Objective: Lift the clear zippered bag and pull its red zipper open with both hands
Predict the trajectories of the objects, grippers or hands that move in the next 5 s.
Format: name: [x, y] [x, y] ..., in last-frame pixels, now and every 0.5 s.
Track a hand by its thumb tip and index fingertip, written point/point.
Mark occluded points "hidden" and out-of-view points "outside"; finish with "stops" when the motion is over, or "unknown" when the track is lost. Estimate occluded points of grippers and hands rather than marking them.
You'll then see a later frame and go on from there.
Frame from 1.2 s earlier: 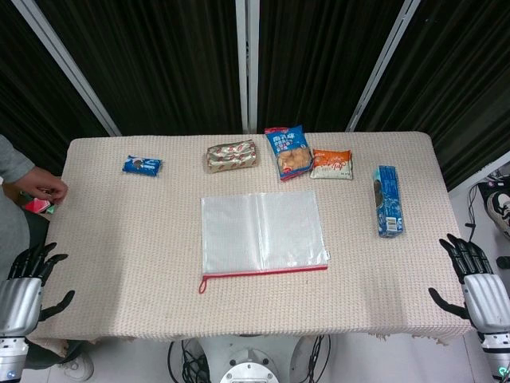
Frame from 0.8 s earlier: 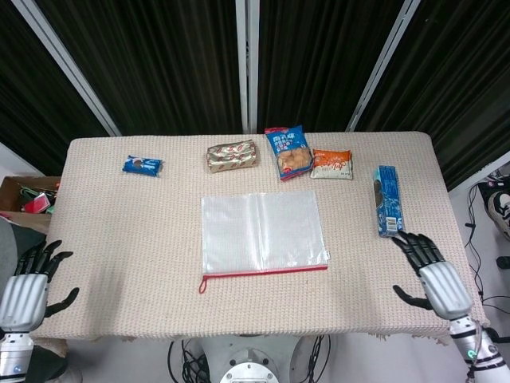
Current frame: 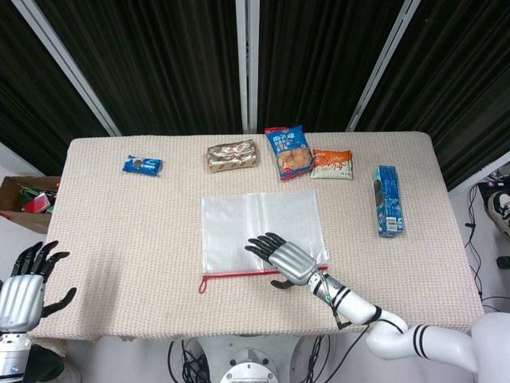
clear bag with red zipper: [264, 234] [261, 219] [261, 219] [261, 219] [261, 219] [261, 218] [262, 215] [262, 214] [261, 214] [259, 214] [256, 215]
left robot hand: [75, 289]/[69, 254] [75, 288]/[69, 253] [73, 290]/[67, 255] [71, 291]/[66, 257] [72, 291]/[66, 256] [95, 282]/[93, 247] [159, 261]/[164, 225] [207, 250]/[208, 220] [221, 246]/[218, 225] [222, 242]/[220, 228] [220, 241]/[217, 230]
right robot hand: [272, 282]/[245, 247] [269, 255]/[244, 219] [241, 272]/[218, 250] [229, 273]/[214, 261] [223, 269]/[213, 261] [217, 260]/[211, 254] [215, 245]/[209, 239] [215, 239]/[208, 232] [215, 238]/[209, 232] [219, 238]/[212, 232] [225, 239]/[218, 233]

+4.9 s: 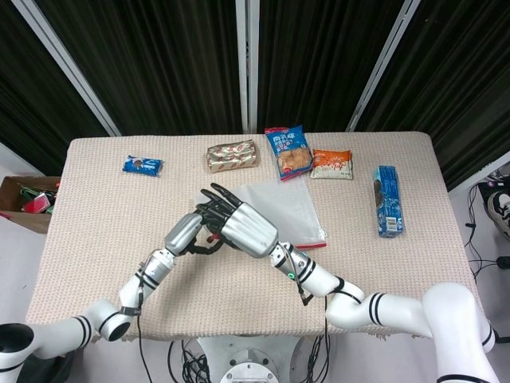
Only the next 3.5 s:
clear bag with red zipper: [258, 214] [247, 221] [250, 224] [243, 224] [230, 217] [235, 216] [239, 214] [243, 213]
left robot hand: [222, 241]/[219, 230] [214, 239]/[210, 232] [207, 238]/[206, 231] [192, 224]/[191, 217] [169, 217]/[168, 211] [136, 230]/[134, 214] [104, 244]/[100, 217] [78, 255]/[73, 219]
right robot hand: [222, 239]/[216, 232] [234, 243]/[227, 236] [230, 248]/[223, 241] [244, 250]/[237, 243] [285, 256]/[279, 249] [330, 256]/[326, 234] [375, 255]/[374, 219] [410, 255]/[412, 207]

